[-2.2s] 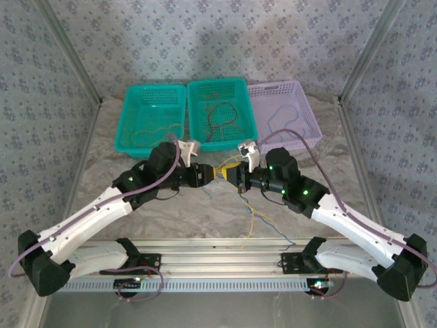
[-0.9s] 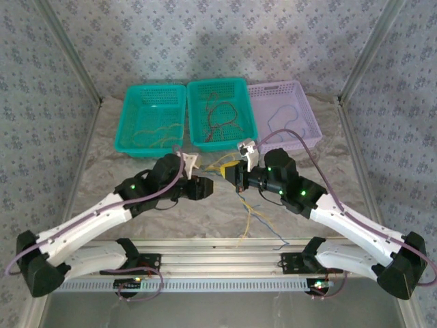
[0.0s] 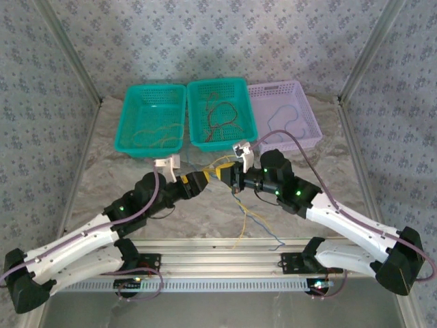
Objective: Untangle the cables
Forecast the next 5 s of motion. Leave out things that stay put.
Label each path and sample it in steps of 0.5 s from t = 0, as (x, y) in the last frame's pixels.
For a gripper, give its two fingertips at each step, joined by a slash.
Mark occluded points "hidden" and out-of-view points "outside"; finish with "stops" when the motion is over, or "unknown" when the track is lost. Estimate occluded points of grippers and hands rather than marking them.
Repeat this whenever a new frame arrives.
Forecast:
yellow cable: (234, 193) (231, 193) (227, 193) (225, 195) (229, 198) (242, 193) (254, 191) (246, 195) (233, 200) (234, 200) (229, 198)
long blue cable: (236, 200) (234, 201) (231, 202) (228, 202) (229, 200) (243, 196) (257, 192) (250, 197) (235, 203) (237, 207) (235, 207)
thin blue cable: (227, 189) (225, 189) (224, 189) (222, 192) (223, 194) (236, 192) (257, 190) (252, 192) (234, 195) (232, 196) (229, 195)
robot's left gripper: (197, 178)/(208, 174) (201, 176)/(210, 173) (199, 174)/(206, 172) (201, 171)/(201, 171) (193, 173)/(193, 173) (188, 177)/(188, 177) (158, 176)/(158, 176) (199, 184)/(211, 184) (226, 182)/(237, 184) (219, 179)/(228, 180) (217, 179)/(225, 179)
robot's right gripper: (217, 170)/(217, 170) (214, 170)/(214, 170) (210, 171)/(210, 171) (206, 173)/(206, 173) (222, 169)/(222, 169) (230, 167)/(230, 167) (270, 161)/(270, 161) (245, 165)/(245, 165) (228, 173)/(228, 173) (232, 169)/(232, 169) (226, 173)/(226, 173)

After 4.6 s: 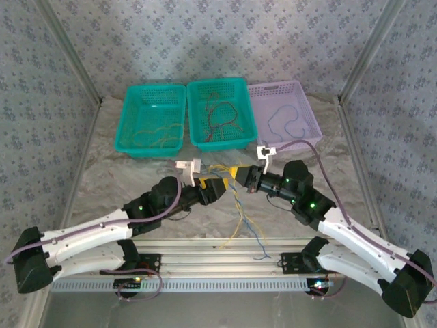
yellow cable: (235, 200) (228, 197) (246, 192) (244, 196) (237, 201) (234, 198) (235, 200) (230, 202) (225, 203) stops
long blue cable: (238, 208) (234, 207) (249, 203) (245, 200) (234, 200) (234, 202) (235, 202) (234, 207) (233, 211) (232, 210) (231, 206)
thin blue cable: (232, 196) (229, 195) (251, 190) (244, 190) (231, 194) (230, 193) (231, 195) (227, 196) (224, 198) stops
robot's left gripper: (217, 180)/(227, 180) (219, 179)/(224, 178) (210, 179)/(210, 179) (187, 188)/(192, 188) (214, 187)/(225, 186) (222, 182)/(232, 181) (214, 180)/(222, 177) (212, 178)/(218, 175) (209, 181)/(218, 174) (216, 180)/(218, 174) (219, 177)/(220, 175)
robot's right gripper: (231, 170)/(231, 170) (226, 173)/(226, 173) (249, 163)/(249, 163) (258, 162)/(258, 162) (231, 173)/(231, 173) (230, 173)/(230, 173) (228, 172)/(228, 172) (222, 174)/(222, 174) stops

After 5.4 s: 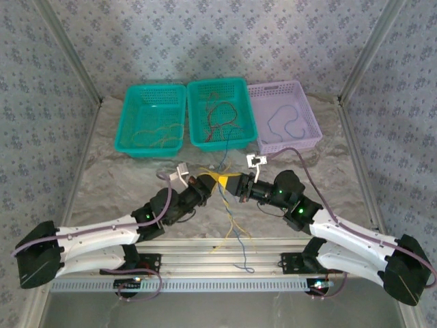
yellow cable: (225, 203) (208, 208) (193, 211) (192, 206) (206, 195) (231, 182) (256, 169) (243, 167) (276, 154) (311, 148) (306, 149)
long blue cable: (231, 201) (199, 204) (182, 201) (185, 193) (203, 187) (235, 184) (267, 181) (254, 174) (282, 146) (314, 130) (309, 130)
thin blue cable: (221, 199) (197, 210) (180, 216) (181, 208) (169, 196) (150, 187) (132, 178) (132, 160) (195, 128) (257, 121) (274, 125)
robot's left gripper: (218, 176)/(218, 176) (189, 185)/(189, 185) (169, 193)/(169, 193) (174, 180)/(174, 180) (178, 178)/(178, 178) (152, 175)/(152, 175) (122, 168)/(122, 168) (149, 133)/(149, 133) (207, 97)/(207, 97) (285, 87)/(285, 87) (267, 117)/(278, 115)
robot's right gripper: (220, 178)/(220, 178) (251, 165)/(251, 165) (232, 177)/(234, 176) (206, 208)/(211, 202) (204, 210)/(206, 209) (232, 180)/(232, 180) (266, 182)/(266, 182) (246, 187)/(246, 187) (283, 176)/(283, 176) (312, 172)/(312, 172) (309, 176)/(309, 176)

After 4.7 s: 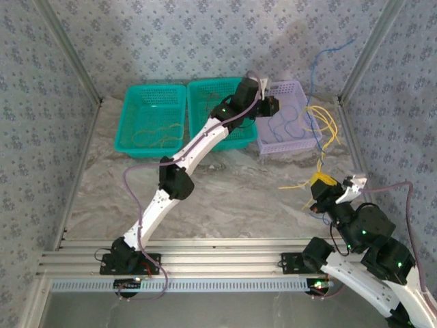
yellow cable: (317, 149) (298, 149) (278, 155) (258, 161) (240, 167) (222, 172) (209, 180) (204, 185) (203, 189) (192, 207) (193, 211)
long blue cable: (321, 129) (301, 131) (275, 141) (248, 151) (232, 162) (218, 173) (206, 178) (200, 181) (197, 181) (189, 193) (191, 197)
robot's left gripper: (279, 105)/(279, 105) (270, 117)/(285, 116) (256, 78)/(281, 80) (203, 124)/(230, 124) (165, 165)/(191, 159) (163, 155)/(184, 144) (150, 155)/(169, 140) (159, 148)/(170, 137) (164, 146)/(164, 146) (162, 151)/(162, 151) (168, 157)/(168, 157)
robot's right gripper: (314, 174)/(314, 174) (301, 177)/(301, 177) (293, 178)/(293, 178) (273, 179)/(273, 179) (257, 176)/(257, 176) (234, 189)/(234, 189) (225, 199)/(225, 199) (220, 205)/(220, 205) (219, 207)/(219, 207) (228, 191)/(235, 185) (203, 198)/(209, 189)

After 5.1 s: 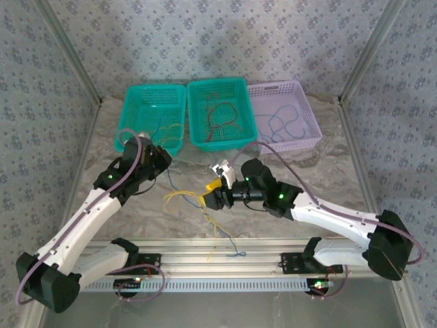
yellow cable: (195, 211) (193, 212) (217, 187) (190, 176) (199, 187) (201, 191) (216, 183) (243, 168) (268, 156) (299, 160) (295, 151)
long blue cable: (193, 197) (194, 199) (191, 178) (178, 169) (184, 174) (182, 174) (176, 168) (167, 164) (155, 162) (125, 162) (126, 155)
robot's left gripper: (168, 156)/(168, 156) (169, 155)/(169, 155) (158, 152)/(158, 152) (137, 146)/(137, 146) (150, 151)/(150, 151) (153, 153)/(153, 152) (135, 151)/(135, 151) (143, 155)/(143, 155) (129, 154)/(129, 154) (103, 150)/(103, 150) (98, 148)/(98, 148)
robot's right gripper: (201, 197)/(207, 188) (195, 199)/(197, 196) (225, 172)/(225, 172) (264, 162)/(264, 162) (191, 195)/(199, 187) (174, 196)/(184, 188) (218, 176)/(218, 176) (274, 169)/(274, 169) (294, 171)/(294, 171) (314, 176)/(314, 176) (308, 161)/(308, 161)

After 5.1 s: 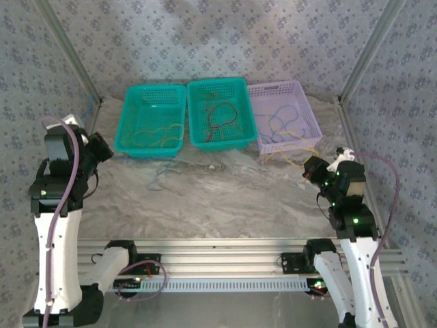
yellow cable: (292, 148) (297, 140) (313, 139) (310, 148) (305, 152) (300, 154) (299, 152) (288, 152) (268, 156) (246, 162) (223, 169)
long blue cable: (128, 153) (149, 99) (253, 85) (266, 107) (284, 115) (293, 116) stops
thin blue cable: (273, 125) (273, 125) (273, 125) (273, 125) (273, 125) (269, 128) (267, 129) (265, 130) stops
curved blue cable: (286, 123) (286, 123) (286, 123) (286, 123) (290, 122) (296, 120) stops
robot's left gripper: (98, 141)/(98, 141) (158, 90)/(158, 89) (227, 53)/(227, 53) (249, 84)/(249, 84) (268, 99)/(268, 99) (253, 105)/(267, 105) (250, 113)/(271, 113) (231, 118)/(254, 120) (185, 105)/(212, 104) (179, 147)/(202, 142) (185, 160)/(203, 156)
robot's right gripper: (309, 158)/(309, 158) (316, 155)/(316, 155) (336, 161)/(336, 161) (335, 170)/(335, 170) (329, 173)/(330, 173) (325, 174)/(325, 174) (323, 173)/(323, 173) (316, 168)/(316, 168) (288, 154)/(288, 154) (235, 167)/(235, 167) (226, 169)/(227, 169)

